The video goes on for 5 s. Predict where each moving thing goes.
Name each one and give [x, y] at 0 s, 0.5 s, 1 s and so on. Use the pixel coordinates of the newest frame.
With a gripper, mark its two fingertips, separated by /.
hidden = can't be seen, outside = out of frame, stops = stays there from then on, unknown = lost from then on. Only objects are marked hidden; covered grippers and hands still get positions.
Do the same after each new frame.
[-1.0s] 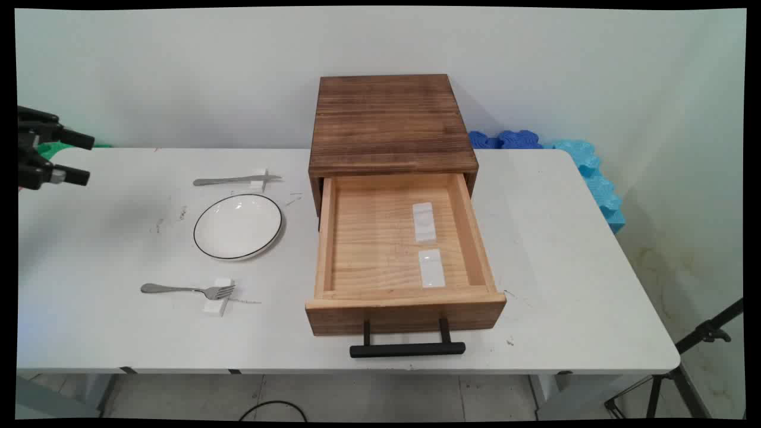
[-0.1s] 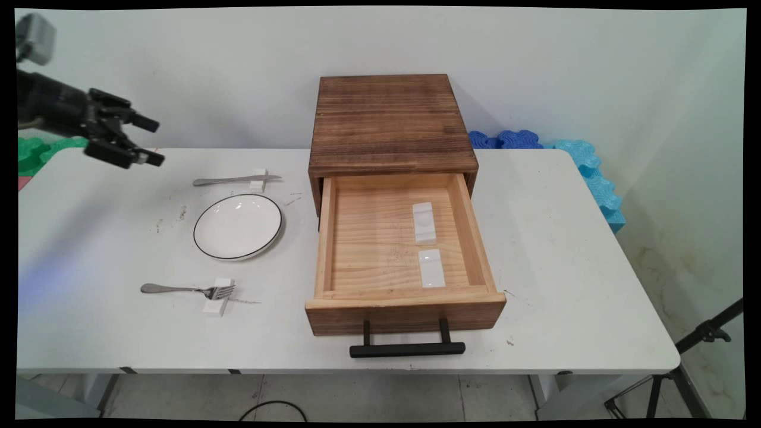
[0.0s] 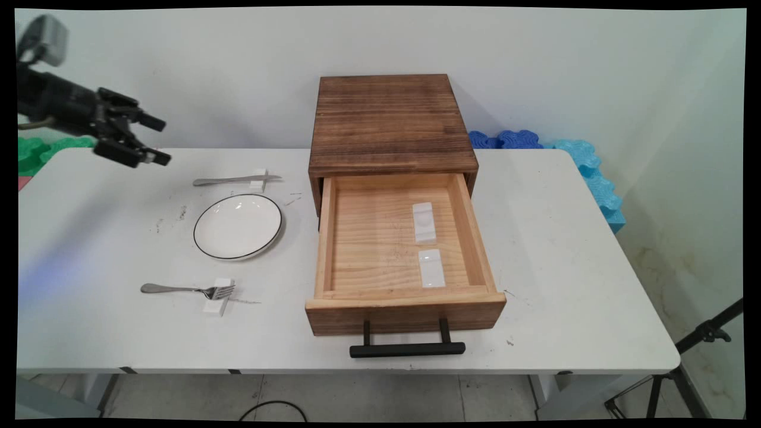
silver table knife: [238, 180] [238, 180] [238, 180] [238, 180] [238, 180] [238, 180] [238, 180] [238, 179] [238, 178] [232, 172] [219, 166]
black robot gripper: [170, 159]/[164, 126] [200, 162]/[198, 128] [216, 170]/[219, 136] [221, 176]/[227, 143] [226, 182]/[234, 150] [230, 186]/[239, 155] [234, 187]/[242, 161] [236, 186]/[243, 167] [238, 183]/[243, 173] [234, 177]/[239, 171] [222, 170]/[227, 164]

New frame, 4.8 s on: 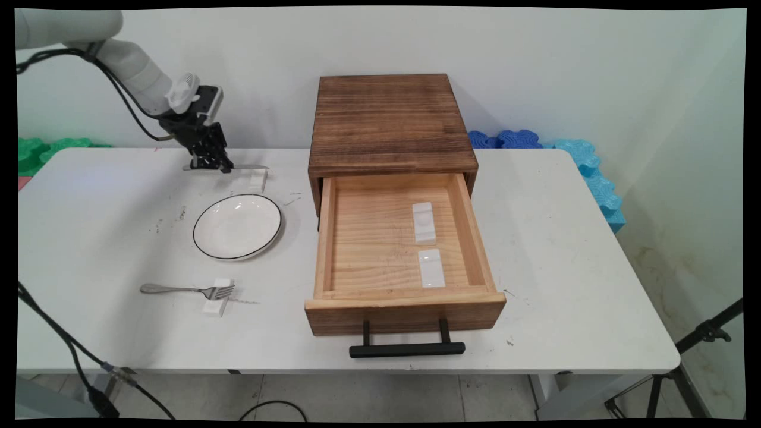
silver table knife: [225, 168] [211, 163] [206, 165] [222, 166] [248, 166] [292, 164] [333, 164] [366, 171] [389, 183] [400, 194] [402, 201]
black robot gripper: [227, 171]/[232, 165] [214, 168]/[220, 162] [209, 170]/[215, 163] [224, 171]/[231, 164] [249, 172]/[255, 163] [292, 171]/[298, 162] [334, 170]/[339, 161] [367, 177]/[371, 167] [389, 188]/[393, 179] [400, 199]/[403, 190] [402, 206]/[406, 198]

